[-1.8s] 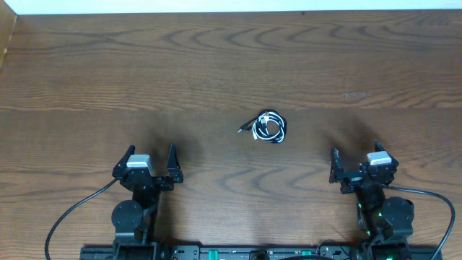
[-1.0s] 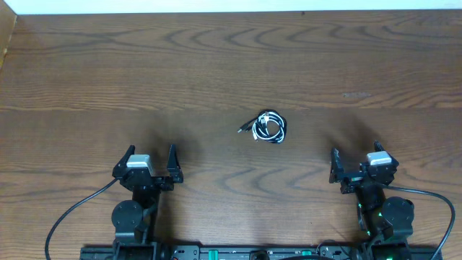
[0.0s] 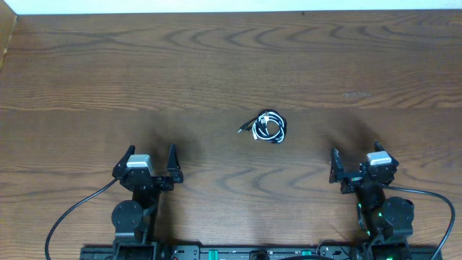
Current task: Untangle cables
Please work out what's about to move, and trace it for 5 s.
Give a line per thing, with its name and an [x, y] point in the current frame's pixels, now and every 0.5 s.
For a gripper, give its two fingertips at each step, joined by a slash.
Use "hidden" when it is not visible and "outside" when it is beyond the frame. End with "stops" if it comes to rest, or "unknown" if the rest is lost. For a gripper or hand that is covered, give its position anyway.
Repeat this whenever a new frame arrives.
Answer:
white cable: [269, 127] [269, 127] [269, 127] [269, 127] [269, 127] [269, 127] [269, 127] [269, 130] [269, 136] [269, 142] [265, 143]
black cable: [267, 126] [267, 126] [267, 126] [267, 126] [267, 126] [267, 126] [267, 126] [267, 129] [267, 135] [266, 142] [263, 143]
robot's left gripper: [138, 147]/[176, 150] [138, 147]/[176, 149] [141, 149]/[178, 152] [144, 135]/[180, 136] [160, 134]/[195, 136] [166, 114]/[201, 117] [207, 109]/[237, 115] [233, 117]/[260, 126] [238, 123]/[261, 130] [235, 131]/[257, 137] [237, 124]/[260, 131]
robot's right gripper: [333, 149]/[372, 143] [333, 149]/[371, 144] [334, 149]/[372, 147] [326, 136]/[361, 134] [324, 134]/[360, 130] [313, 119]/[342, 116] [279, 129]/[304, 125] [278, 137]/[295, 139] [278, 138]/[282, 139] [287, 154]/[287, 154] [285, 151]/[285, 151]

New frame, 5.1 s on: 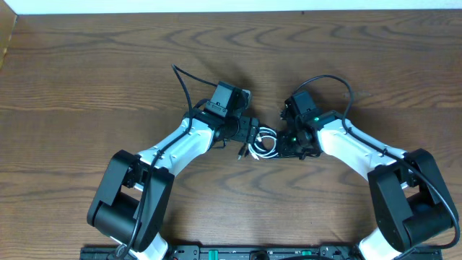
white cable: [263, 143] [255, 149] [251, 151] [250, 149] [248, 147] [255, 153] [263, 159] [266, 161] stops
black cable: [262, 143] [253, 148] [249, 150] [248, 149] [247, 147] [254, 152] [261, 157] [265, 160] stops
robot's left gripper: [238, 123]/[261, 129] [238, 122]/[261, 129] [234, 130]/[256, 136] [234, 136]/[248, 139] [241, 140]/[243, 140] [243, 142]/[244, 142] [253, 150]/[254, 150] [257, 152]/[258, 152] [257, 152]/[257, 153] [256, 152]/[257, 153] [253, 155]/[254, 156]
robot's right gripper: [282, 150]/[282, 150] [273, 154]/[273, 154] [270, 155]/[270, 155] [265, 155]/[273, 153] [258, 156]/[266, 154] [267, 152]/[276, 149] [273, 144]/[285, 140] [278, 157]/[289, 151] [280, 158]/[289, 152] [282, 158]/[282, 158] [310, 150]/[311, 150]

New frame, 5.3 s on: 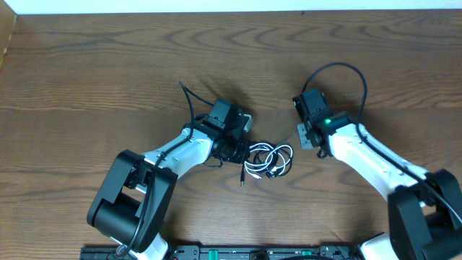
black cable: [269, 159] [268, 153] [268, 153] [270, 155] [273, 156] [272, 158] [265, 157] [262, 155] [260, 153] [262, 154] [265, 155]
robot's left gripper: [250, 154]/[251, 154] [249, 153]/[250, 153] [249, 153]/[250, 153] [255, 154]/[256, 154] [259, 156]/[260, 156] [262, 159]/[263, 159] [250, 160]/[250, 161] [246, 156]/[247, 156] [240, 150]/[259, 156] [242, 150]/[261, 157] [258, 154]/[260, 155]
robot's right gripper: [318, 131]/[320, 131] [298, 140]/[312, 137] [286, 147]/[297, 143] [286, 150]/[296, 147] [294, 151]/[302, 150] [307, 155]/[307, 155] [330, 147]/[330, 147] [309, 116]/[321, 116] [281, 140]/[291, 137] [292, 141]/[304, 139] [293, 142]/[306, 139]

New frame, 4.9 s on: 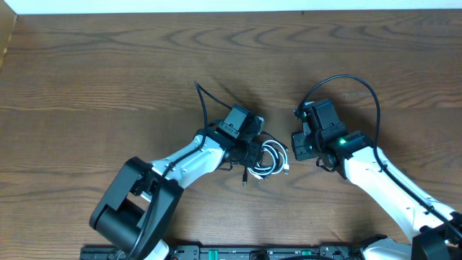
white cable: [269, 158] [264, 153] [256, 134] [257, 130] [261, 133] [255, 128] [258, 131] [269, 133] [263, 136] [250, 149] [254, 139]
black cable: [265, 155] [263, 150] [254, 134] [255, 131] [260, 134] [254, 131] [256, 128] [267, 131] [261, 139] [244, 153] [254, 142]
robot's left gripper: [254, 152]/[264, 157] [256, 146]/[257, 146] [240, 126]/[241, 126] [245, 130]/[246, 130] [251, 134]/[252, 133] [243, 141]/[256, 140] [243, 139]/[255, 140] [239, 128]/[252, 129] [237, 131]/[251, 132] [236, 122]/[251, 124] [236, 138]/[237, 138]
robot's right gripper: [294, 142]/[306, 139] [289, 144]/[301, 141] [269, 142]/[281, 138] [268, 142]/[279, 145] [270, 140]/[272, 141] [264, 131]/[264, 131] [263, 134]/[263, 134] [289, 150]/[289, 150] [272, 142]/[272, 142] [258, 155]/[258, 155] [270, 141]/[270, 141]

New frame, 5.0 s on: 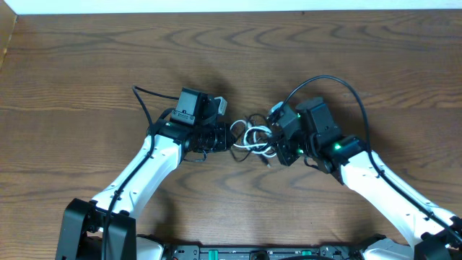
white cable: [255, 138] [260, 127] [260, 119] [258, 125] [254, 132] [250, 134] [246, 130] [241, 125] [246, 126] [253, 128] [257, 132]
black cable: [255, 140] [266, 126] [263, 122] [258, 126] [253, 133] [249, 135] [247, 130] [246, 125] [249, 127] [253, 131] [255, 136]
robot's left gripper: [236, 138]/[237, 138] [223, 151]/[243, 149] [225, 138]/[246, 138] [227, 125]/[245, 126] [252, 131]/[266, 127] [247, 121]/[260, 113] [244, 126]/[256, 118] [245, 114]/[246, 113] [255, 109]/[256, 108] [262, 119]/[262, 119] [260, 130]/[260, 130]
robot's right gripper: [271, 140]/[271, 140] [274, 118]/[274, 118] [274, 122]/[274, 122] [270, 128]/[270, 128] [262, 134]/[262, 134] [256, 139]/[256, 139] [249, 144]/[249, 144] [256, 144]/[264, 138] [273, 128]/[282, 127] [267, 132]/[274, 130] [270, 127]/[270, 127]

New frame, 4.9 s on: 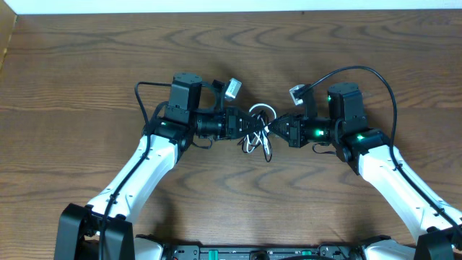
white cable: [259, 130] [249, 141] [241, 155] [242, 158] [244, 159] [252, 154] [262, 145] [252, 149] [247, 146] [250, 149] [250, 151]
black cable: [256, 134] [250, 144] [243, 155] [243, 159] [245, 160] [251, 162] [255, 156] [253, 150] [250, 143] [253, 147] [254, 149]
robot's left gripper: [260, 128]/[261, 128] [249, 137]/[250, 137] [244, 149]/[244, 149] [251, 152]/[251, 152] [251, 152]/[252, 152] [253, 154]/[254, 154] [255, 151]/[256, 151] [254, 143]/[255, 143] [256, 134]/[256, 134] [259, 134]/[260, 133] [260, 134]/[260, 133]
robot's right gripper: [269, 126]/[269, 126] [269, 142]/[269, 142] [262, 127]/[262, 127] [267, 134]/[271, 132] [257, 154]/[261, 149] [265, 143]/[265, 143] [307, 107]/[312, 107] [282, 129]/[293, 125] [259, 144]/[268, 135] [257, 139]/[264, 129] [256, 141]/[262, 131]

